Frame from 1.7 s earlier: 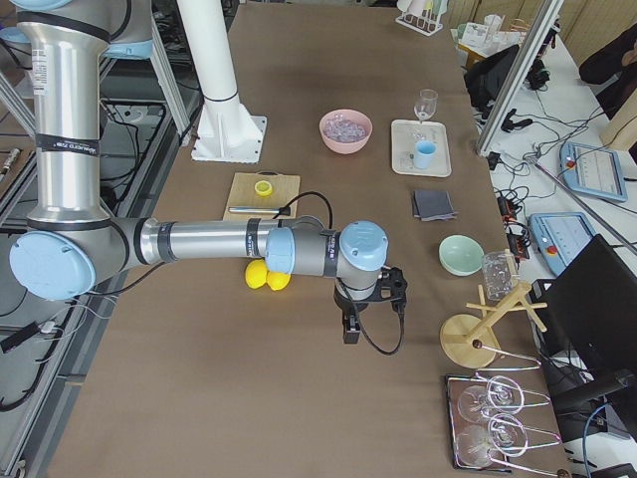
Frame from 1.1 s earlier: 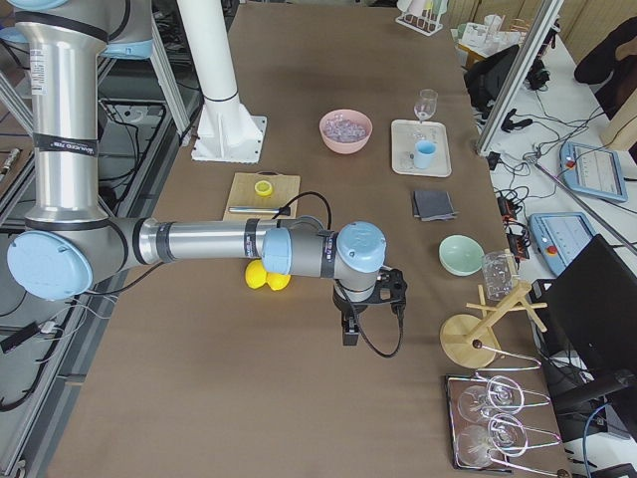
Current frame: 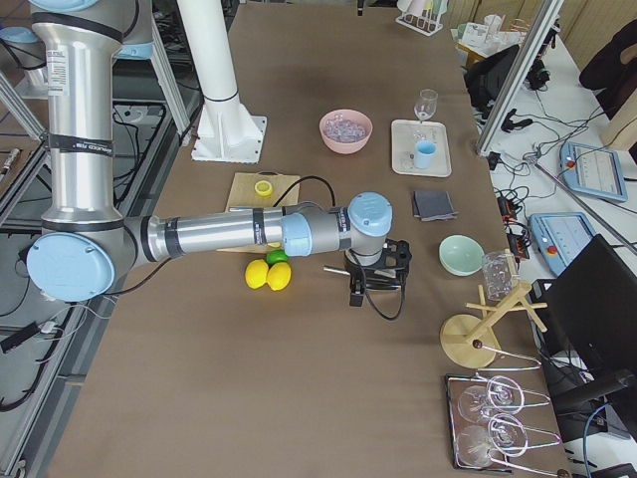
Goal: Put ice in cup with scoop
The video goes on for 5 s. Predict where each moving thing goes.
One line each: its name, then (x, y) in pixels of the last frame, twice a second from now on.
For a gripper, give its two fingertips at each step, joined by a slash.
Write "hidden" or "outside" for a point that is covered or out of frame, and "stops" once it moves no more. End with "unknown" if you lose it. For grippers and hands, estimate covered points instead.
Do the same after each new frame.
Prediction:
metal scoop: (372, 276) (372, 276) (372, 276) (372, 276) (372, 276) (370, 275) (373, 227) (373, 183) (358, 159) (347, 139) (347, 128)
robot's left gripper: (360, 9)/(359, 17) (366, 36)/(359, 43) (359, 66)/(346, 70) (358, 87)/(341, 91) (361, 94)/(342, 96) (363, 100)/(343, 102) (362, 115)/(342, 116) (358, 126)/(337, 126) stops
robot's right gripper: (357, 269)/(354, 300) (352, 257)/(351, 285) (346, 256)/(346, 282) (342, 258)/(342, 283) (337, 267)/(337, 286) (334, 273)/(334, 279) (332, 237)/(333, 243) (347, 197)/(351, 202) (352, 176)/(358, 178) (344, 163)/(351, 163) (344, 141)/(350, 141)

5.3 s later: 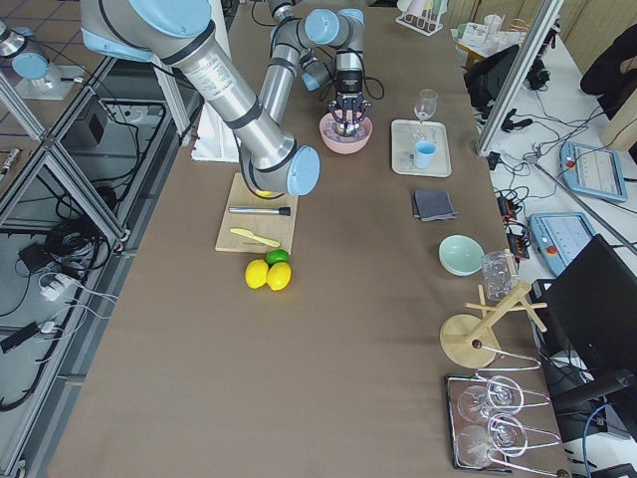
metal scoop: (347, 122) (347, 125) (347, 127) (349, 128) (345, 130) (342, 133) (343, 136) (343, 136) (343, 135) (343, 134) (344, 121)
robot's right gripper: (345, 138)/(352, 138) (345, 141)/(351, 141) (344, 143)/(350, 143) (347, 141)/(353, 142) (342, 144)/(348, 144) (338, 155)/(343, 155) (338, 161)/(344, 161) (337, 160)/(342, 159) (338, 162)/(344, 162) (336, 158)/(341, 158) (331, 145)/(336, 146)

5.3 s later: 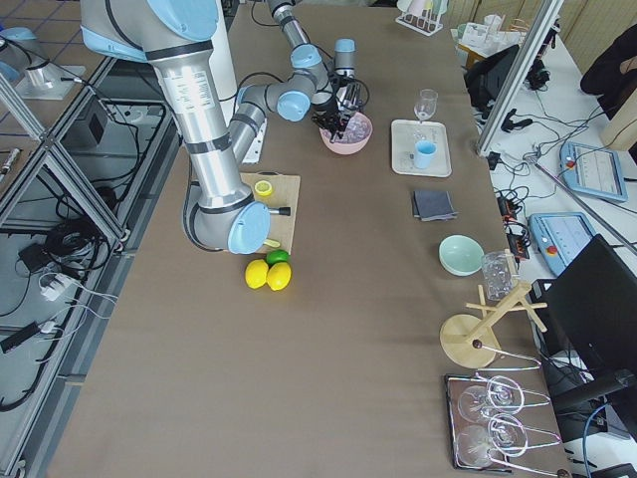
metal scoop: (344, 114) (367, 123) (390, 133) (406, 138) (408, 138) (407, 138) (409, 137) (411, 136) (398, 162) (386, 195) (380, 232)
robot's left gripper: (355, 128)/(334, 128) (358, 117)/(337, 118) (356, 98)/(336, 100) (364, 75)/(345, 79) (371, 60)/(355, 67) (377, 46)/(365, 56) (367, 11)/(362, 21) outside outside stops
robot's right gripper: (335, 137)/(340, 138) (346, 147)/(351, 149) (364, 153)/(368, 156) (379, 145)/(382, 149) (383, 140)/(387, 144) (380, 136)/(383, 140) (382, 136)/(385, 140) (385, 135)/(388, 139) (379, 155)/(382, 159) (344, 202)/(346, 207) (342, 240)/(342, 246)

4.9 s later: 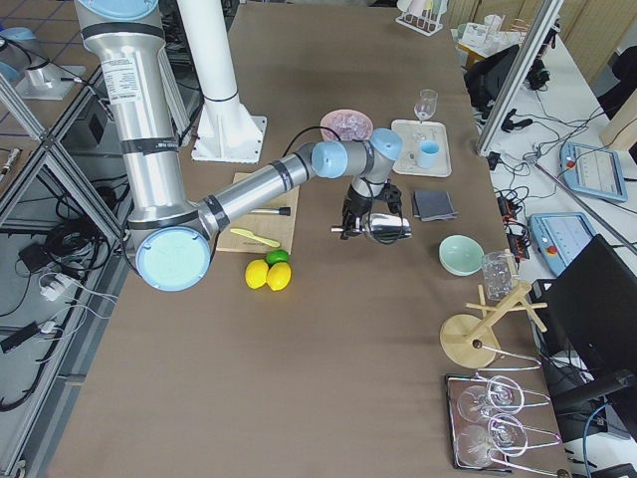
metal scoop: (380, 228) (378, 245) (376, 262) stops
robot's right gripper: (342, 234)/(343, 240) (340, 246)/(340, 252) (339, 261)/(339, 266) (337, 264)/(337, 269) (338, 254)/(337, 269) (353, 239)/(352, 265) (378, 251)/(381, 281) (380, 266)/(385, 299) (374, 289)/(381, 324) (372, 296)/(380, 332) (372, 298)/(379, 334)

